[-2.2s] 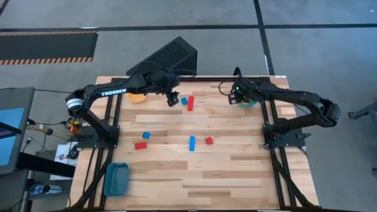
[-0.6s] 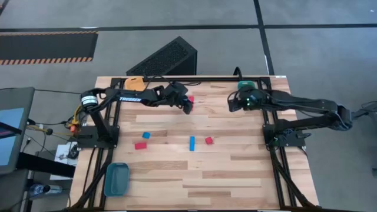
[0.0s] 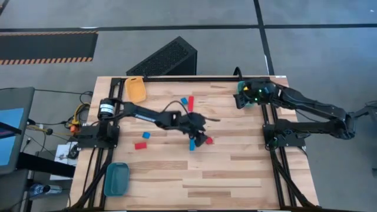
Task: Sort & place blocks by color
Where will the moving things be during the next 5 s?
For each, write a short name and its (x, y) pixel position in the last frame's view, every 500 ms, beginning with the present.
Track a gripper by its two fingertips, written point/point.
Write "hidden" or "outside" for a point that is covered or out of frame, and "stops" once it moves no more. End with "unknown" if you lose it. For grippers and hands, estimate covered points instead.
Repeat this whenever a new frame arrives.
short red block: (141, 145) (141, 145) hidden hidden hidden hidden (143, 142) (149, 139) (156, 134) (158, 123) (161, 108)
robot's left gripper: (205, 131)/(208, 137) (181, 138)/(186, 145) (166, 138)/(169, 147) (145, 149)/(146, 158) (137, 142)/(139, 150) (138, 142)/(141, 149) (141, 142)/(143, 144) (149, 141)/(151, 143) (156, 133)/(159, 135) (158, 124)/(161, 126) (161, 110)/(165, 110)
robot's right gripper: (233, 95)/(239, 92) (230, 97)/(236, 93) (227, 96)/(232, 93) (221, 113)/(226, 110) (215, 128)/(221, 125) (212, 121)/(218, 118) (207, 110)/(212, 108) (206, 111)/(210, 109) (206, 110)/(210, 107) (210, 101)/(214, 98) (211, 99)/(214, 95)

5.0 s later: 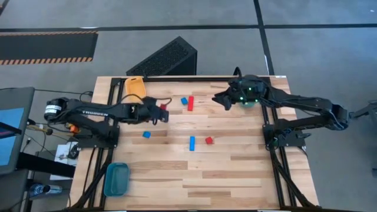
short red block: (161, 108) (151, 82) (145, 81) (138, 79) (138, 85) (138, 91) hidden hidden hidden hidden hidden
red cube: (209, 141) (209, 141) (209, 141) (209, 141) (209, 141) (209, 141) (208, 141) (207, 141) (206, 140) (203, 135) (194, 127)
robot's left gripper: (161, 110)/(165, 110) (150, 85)/(154, 86) (134, 77)/(138, 78) (131, 82)/(134, 82) (135, 89)/(140, 90) (134, 90)/(140, 91) (149, 85)/(154, 88) (162, 96)/(166, 101) (163, 97)/(167, 102) (167, 96)/(171, 101) (168, 96)/(171, 101)
robot's right gripper: (211, 99)/(214, 95) (212, 95)/(216, 92) (214, 80)/(218, 78) (213, 82)/(217, 81) (215, 95)/(219, 93) (208, 109)/(213, 107) (209, 141)/(211, 134) (209, 145)/(208, 136) (207, 145)/(206, 136) (206, 138)/(206, 134) (194, 130)/(194, 126)

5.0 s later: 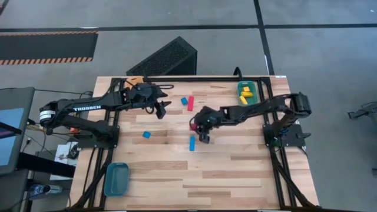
red cube: (194, 127) (186, 115) (176, 97) (175, 93) (174, 91) (174, 90) (174, 90) (174, 90) (174, 89) (173, 88) (163, 78)
robot's left gripper: (168, 96)/(171, 101) (163, 93)/(166, 99) (156, 86)/(159, 93) (164, 89)/(166, 101) (171, 86)/(174, 98) (172, 83)/(175, 93) (172, 83)/(175, 93) (172, 83)/(175, 93) (172, 85)/(174, 90) (172, 85)/(174, 89) (160, 75)/(163, 78)
robot's right gripper: (194, 130)/(194, 126) (187, 118)/(188, 114) (177, 100)/(178, 98) (175, 93)/(176, 92) (175, 94)/(175, 93) (175, 93)/(175, 93) (175, 93)/(175, 93) (175, 95)/(175, 95) (175, 95)/(175, 95) (175, 93)/(175, 93) (179, 84)/(180, 83)

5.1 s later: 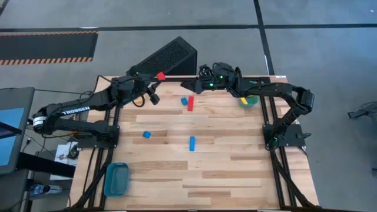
red cube: (161, 77) (153, 78) (146, 80) (138, 81) (138, 83) (138, 85) (140, 88) (142, 92) (138, 91) stops
robot's left gripper: (158, 75)/(161, 79) (149, 77)/(152, 79) (141, 79)/(145, 80) (136, 82)/(140, 83) (134, 83)/(138, 84) (134, 86)/(138, 86) (140, 90)/(143, 91) (138, 95)/(142, 96) (136, 95)/(140, 96) (130, 92)/(134, 92) (131, 90)/(135, 91)
robot's right gripper: (180, 84)/(182, 83) (198, 86)/(202, 83) (206, 95)/(210, 93) (206, 96)/(210, 94) (208, 102)/(212, 100) (208, 101)/(212, 100) (208, 101)/(213, 99) (206, 105)/(209, 103) (204, 107)/(207, 104) (205, 100)/(208, 99) (205, 107)/(207, 106)

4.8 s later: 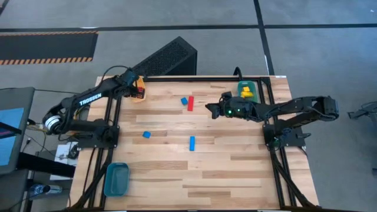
long red block: (190, 104) (190, 104) (190, 104) (190, 104) (190, 109) (195, 113) (199, 117) stops
robot's left gripper: (130, 91)/(134, 92) (134, 92)/(140, 93) (139, 87)/(145, 88) (142, 91)/(148, 93) (139, 93)/(145, 96) (140, 96)/(146, 99) (135, 95)/(142, 97) (138, 95)/(144, 97) (139, 94)/(145, 96) (143, 96)/(149, 99) (144, 97)/(150, 101)
robot's right gripper: (205, 105)/(207, 104) (208, 103)/(211, 102) (193, 105)/(198, 103) (187, 107)/(194, 104) (192, 117)/(198, 112) (196, 115)/(197, 115) (210, 113)/(210, 113) (205, 113)/(205, 113) (192, 110)/(192, 110) (194, 115)/(194, 114) (197, 121)/(199, 114)

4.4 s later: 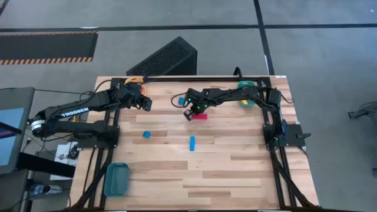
long red block: (199, 117) (199, 116) (199, 116) (197, 113) (193, 111) (192, 107) (190, 99) (184, 92) (177, 93) (173, 92) (171, 92)
robot's left gripper: (143, 96)/(149, 98) (144, 97)/(150, 100) (144, 97)/(150, 100) (144, 96)/(150, 100) (149, 102)/(154, 106) (148, 103)/(152, 106) (158, 100)/(161, 101) (163, 96)/(166, 101) (166, 93)/(167, 101) (166, 88)/(167, 98) (168, 92)/(168, 105)
robot's right gripper: (191, 113)/(191, 113) (197, 119)/(199, 115) (201, 121)/(202, 114) (201, 119)/(202, 115) (195, 119)/(196, 115) (191, 115)/(193, 111) (195, 104)/(197, 100) (185, 98)/(187, 94) (179, 101)/(180, 97) (175, 98)/(177, 93) (173, 97)/(175, 93)

